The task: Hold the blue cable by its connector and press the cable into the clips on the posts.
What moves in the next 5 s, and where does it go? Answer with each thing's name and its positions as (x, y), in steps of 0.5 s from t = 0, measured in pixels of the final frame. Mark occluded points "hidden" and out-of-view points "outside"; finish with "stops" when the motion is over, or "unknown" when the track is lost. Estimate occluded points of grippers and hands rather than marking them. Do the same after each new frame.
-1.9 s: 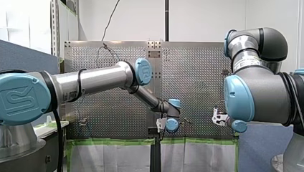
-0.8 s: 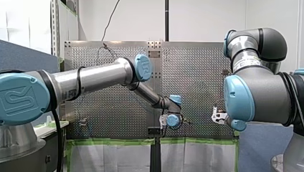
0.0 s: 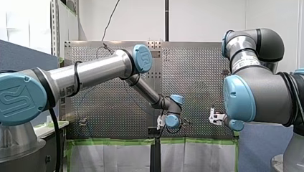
robot's left gripper: (179, 123) (186, 124) (189, 125) (189, 124) (192, 121) (189, 111) (182, 108) (176, 106) (169, 102) (163, 95) (157, 89)

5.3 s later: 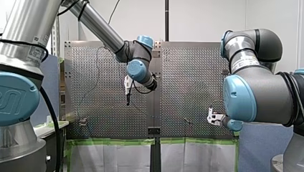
blue cable: (142, 105) (141, 104) (141, 104) (141, 102) (141, 99) (142, 95) (143, 91) (143, 89) stops
robot's left gripper: (154, 85) (148, 79) (142, 74) (137, 86) (129, 103) (130, 101) (132, 101) (134, 100) stops
robot's right gripper: (215, 117) (215, 117) (213, 112) (209, 103) (208, 98) (209, 91) (210, 78) (210, 68) stops

